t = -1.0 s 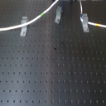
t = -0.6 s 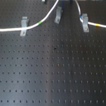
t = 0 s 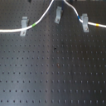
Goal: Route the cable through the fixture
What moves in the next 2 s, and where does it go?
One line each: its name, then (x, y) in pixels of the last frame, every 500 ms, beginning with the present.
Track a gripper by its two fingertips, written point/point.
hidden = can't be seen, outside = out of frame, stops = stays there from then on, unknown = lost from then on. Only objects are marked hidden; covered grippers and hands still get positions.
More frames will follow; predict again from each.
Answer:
white cable with colored bands: (47, 10) (49, 7) (49, 5) stops
robot gripper: outside (55, 1)/(56, 2) (54, 2)/(55, 4) (54, 2)/(55, 4) (53, 3)/(54, 4)

